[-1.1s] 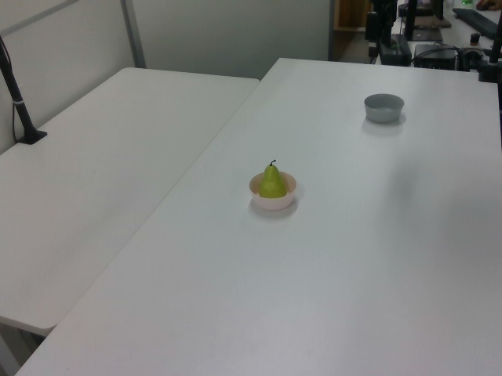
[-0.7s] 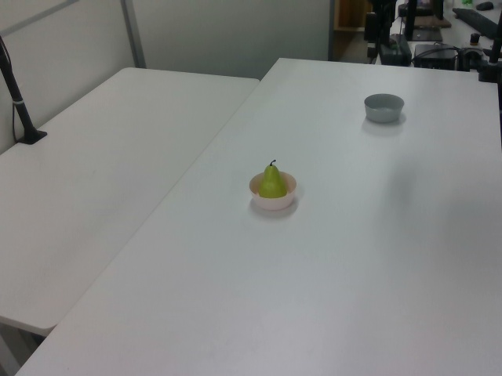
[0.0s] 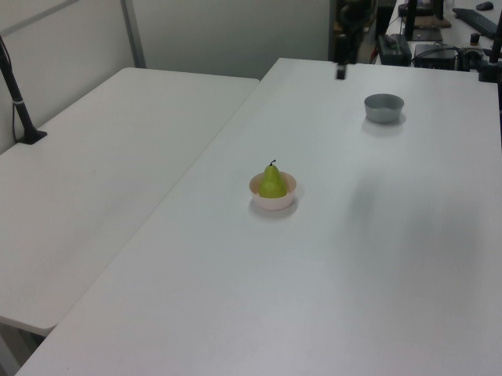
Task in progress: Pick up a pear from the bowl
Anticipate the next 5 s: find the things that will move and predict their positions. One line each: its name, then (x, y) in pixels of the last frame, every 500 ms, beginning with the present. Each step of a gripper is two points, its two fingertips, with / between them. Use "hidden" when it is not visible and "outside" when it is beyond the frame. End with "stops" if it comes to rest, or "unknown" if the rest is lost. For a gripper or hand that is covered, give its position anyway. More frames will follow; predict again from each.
green pear: (272, 183) (272, 183) (272, 183) (271, 183) (265, 183) (259, 165) (271, 115) (292, 107) (300, 137) (302, 144) (303, 145)
gripper: (353, 65)/(342, 79) (298, 110)/(286, 125) (282, 158)/(270, 177) (284, 176)/(275, 194) (276, 182)/(268, 198) (267, 165)/(258, 180) (282, 111)/(271, 123) (305, 108)/(294, 119) (310, 134)/(300, 147) (311, 141)/(302, 154) (312, 135)/(300, 154)

